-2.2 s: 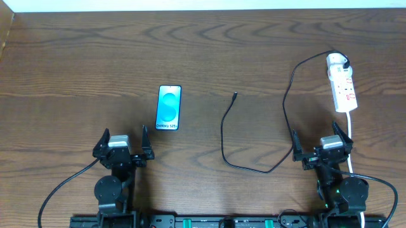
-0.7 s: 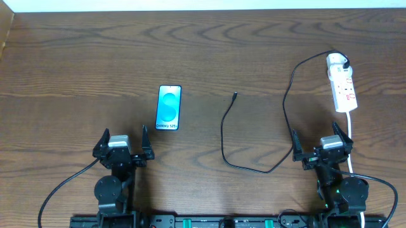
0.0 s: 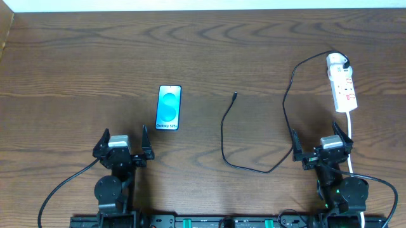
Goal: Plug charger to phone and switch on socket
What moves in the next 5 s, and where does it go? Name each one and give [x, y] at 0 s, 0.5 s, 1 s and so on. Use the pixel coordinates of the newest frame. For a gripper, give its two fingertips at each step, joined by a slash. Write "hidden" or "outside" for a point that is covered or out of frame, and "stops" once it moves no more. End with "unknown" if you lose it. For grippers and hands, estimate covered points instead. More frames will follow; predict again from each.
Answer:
robot's left gripper: [110, 129]/[144, 128] [110, 129]/[144, 128] [110, 129]/[144, 128] [110, 129]/[144, 128] [110, 129]/[144, 128] [110, 129]/[144, 128] [110, 129]/[144, 128] [112, 130]/[145, 128] [112, 130]/[145, 128] [115, 129]/[148, 129] [119, 118]/[151, 119]

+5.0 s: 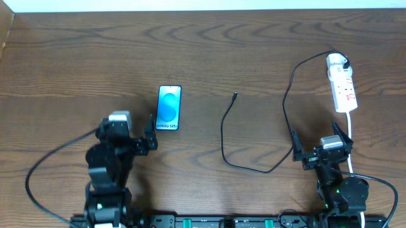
robot's left gripper: [119, 118]/[151, 119] [130, 106]/[160, 107] [133, 101]/[162, 101] [133, 98]/[161, 97] [129, 99]/[159, 98] [129, 98]/[158, 96] [135, 81]/[165, 79] [148, 97]/[176, 92] [155, 105]/[181, 100] [158, 109]/[184, 105] [158, 109]/[183, 107]

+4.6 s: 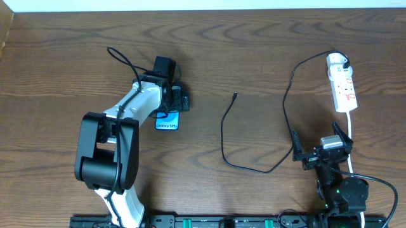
blue-screen smartphone: [168, 108] [169, 108] [168, 116] [169, 114] [169, 112] [170, 111] [171, 113] [172, 114] stops
robot's left gripper: [157, 108]/[184, 106] [159, 110]/[182, 109] [159, 119]/[180, 118] [158, 113]/[184, 111] [159, 110]/[184, 111] [162, 109]/[181, 111] [162, 110]/[181, 110] [164, 108]/[184, 106] [163, 113]/[183, 110] stops

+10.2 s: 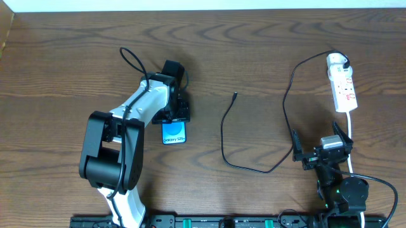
blue-screen smartphone: [173, 121] [174, 112] [179, 110] [185, 108] [187, 103] [191, 99] [190, 97] [189, 94] stops
robot's left gripper: [165, 120]/[184, 119] [164, 112]/[185, 111] [177, 115]/[197, 112] [179, 108]/[195, 100] [184, 105]/[195, 91] [190, 104]/[198, 86] [185, 99]/[189, 79] [187, 99]/[189, 77] stops

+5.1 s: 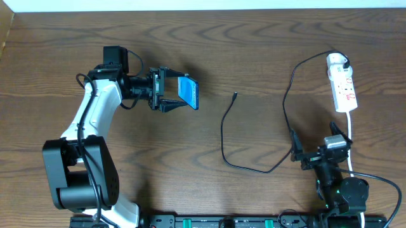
blue-screen smartphone: [187, 92] [181, 93] [178, 94] [178, 94] [178, 94] [178, 94] [178, 94] [180, 91] [187, 79] [194, 66] [195, 57]
robot's left gripper: [186, 99]/[188, 76] [181, 101]/[184, 79] [178, 102]/[183, 80] [178, 102]/[183, 80] [178, 102]/[183, 80] [178, 102]/[183, 80] [178, 102]/[183, 80] [178, 102]/[183, 80] [178, 101]/[183, 80] [180, 92]/[183, 73] [182, 67]/[184, 51]
robot's right gripper: [294, 131]/[329, 124] [288, 124]/[319, 116] [267, 90]/[291, 84] [231, 84]/[248, 68] [193, 94]/[211, 87] [181, 97]/[197, 93] [175, 95]/[188, 93] [179, 95]/[185, 94] [184, 93]/[184, 93] [204, 70]/[204, 71] [198, 54]/[198, 54]

